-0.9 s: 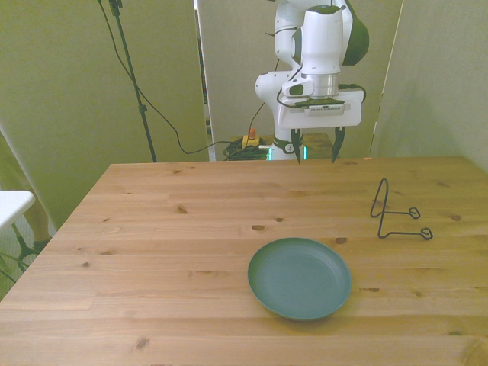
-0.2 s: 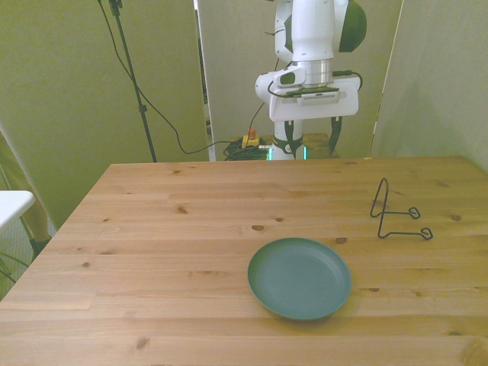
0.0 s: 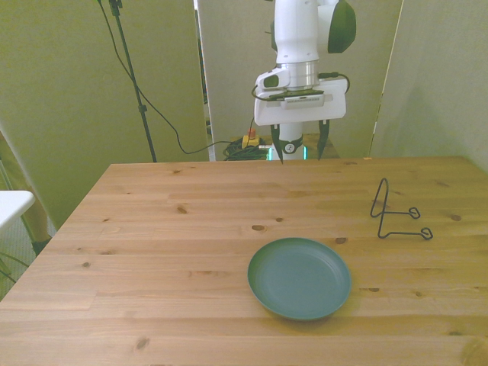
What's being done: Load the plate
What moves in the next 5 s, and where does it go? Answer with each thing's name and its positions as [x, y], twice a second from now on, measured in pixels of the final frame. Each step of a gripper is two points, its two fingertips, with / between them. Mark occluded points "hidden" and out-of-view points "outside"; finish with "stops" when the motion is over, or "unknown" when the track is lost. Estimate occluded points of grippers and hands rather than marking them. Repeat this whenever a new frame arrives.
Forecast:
green plate: [299, 279] [299, 279] [299, 279] [299, 279] [299, 279] [299, 279] [301, 279] [306, 276] [298, 249] [305, 177] [346, 110]
robot gripper: [282, 163]/[319, 160] [249, 189]/[289, 181] [229, 231]/[270, 219] [225, 262]/[266, 248] [239, 279]/[278, 264] [246, 287]/[284, 272] [255, 287]/[277, 278] [260, 283]/[269, 280] [249, 249]/[255, 248] [254, 167]/[257, 167] [298, 88]/[302, 88]

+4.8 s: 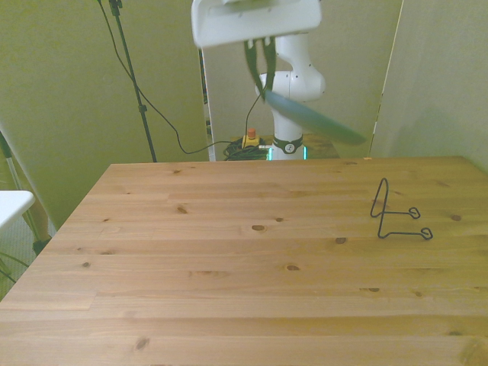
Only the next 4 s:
green plate: [315, 118] [378, 102] [399, 116] [409, 138] [396, 153] [393, 169] [403, 185] [405, 191] [403, 192]
robot gripper: [264, 101]/[267, 101] [332, 75]/[336, 76] [362, 83]/[366, 85] [383, 100]/[387, 102] [379, 114]/[383, 116] [381, 128]/[384, 131] [391, 146]/[394, 149] [394, 153]/[397, 156] [393, 154]/[396, 157]

